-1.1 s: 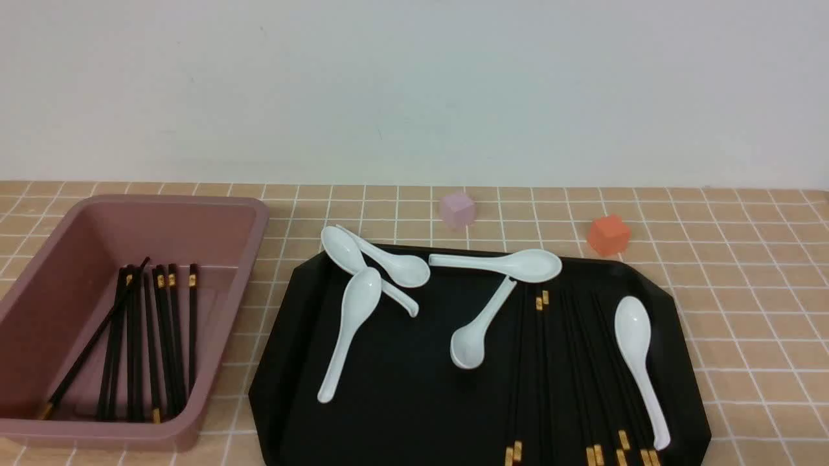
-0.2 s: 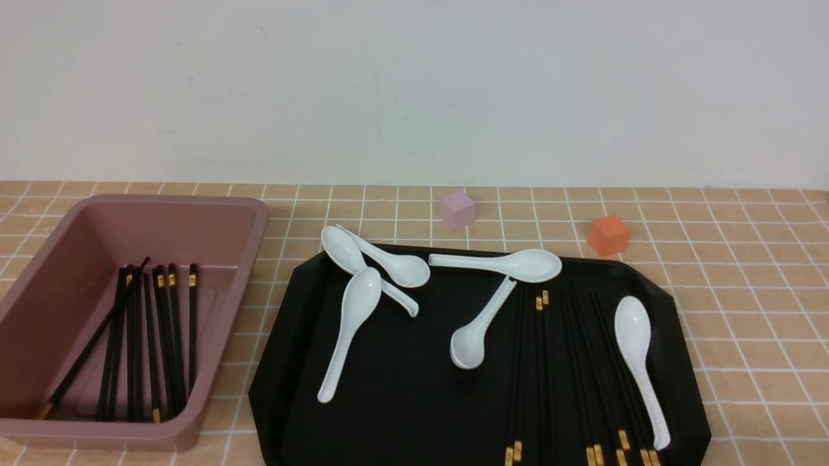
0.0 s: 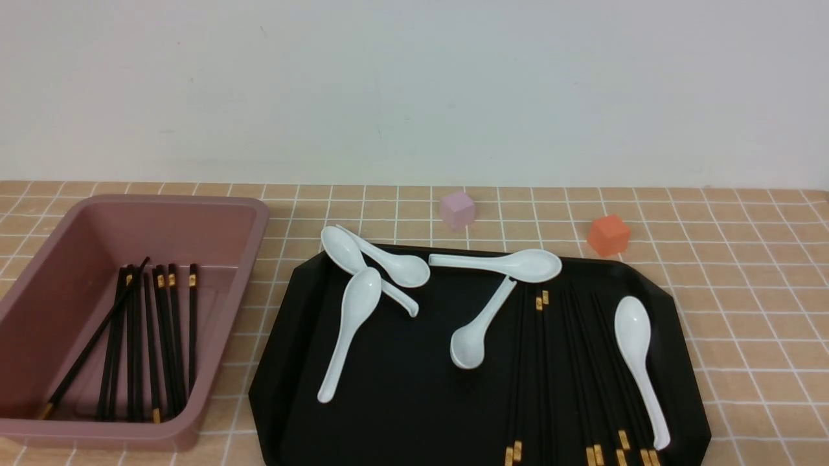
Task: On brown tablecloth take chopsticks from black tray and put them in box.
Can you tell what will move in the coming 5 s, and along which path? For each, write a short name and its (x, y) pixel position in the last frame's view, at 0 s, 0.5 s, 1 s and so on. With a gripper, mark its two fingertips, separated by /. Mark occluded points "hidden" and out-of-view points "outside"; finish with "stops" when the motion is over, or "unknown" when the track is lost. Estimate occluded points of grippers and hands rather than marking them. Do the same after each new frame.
white soup spoon: (481, 326) (481, 326) (481, 326) (481, 326) (481, 325) (481, 322) (481, 324) (481, 320) (480, 321) (469, 322) (454, 321)
robot's right gripper: outside outside outside outside (641, 423)/(644, 424) (492, 416)/(534, 414) (496, 433)/(541, 432) (495, 424)/(541, 424) (488, 429)/(532, 427) (494, 432)/(520, 431) (529, 436)/(545, 434)

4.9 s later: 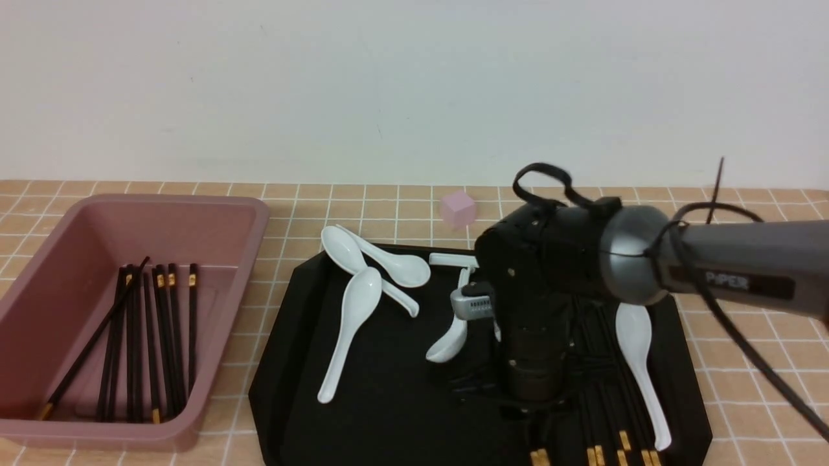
pair of black chopsticks with gold bands: (530, 375) (446, 250) (161, 185) (144, 285) (135, 344) stops
white soup spoon: (452, 321) (469, 322) stops
robot's right gripper: (522, 437)/(537, 435) (443, 296)/(460, 296) (151, 251)/(168, 252) (110, 318)/(143, 317) (151, 272)/(193, 259) (505, 12)/(505, 12) (670, 286)/(671, 285) outside outside outside outside

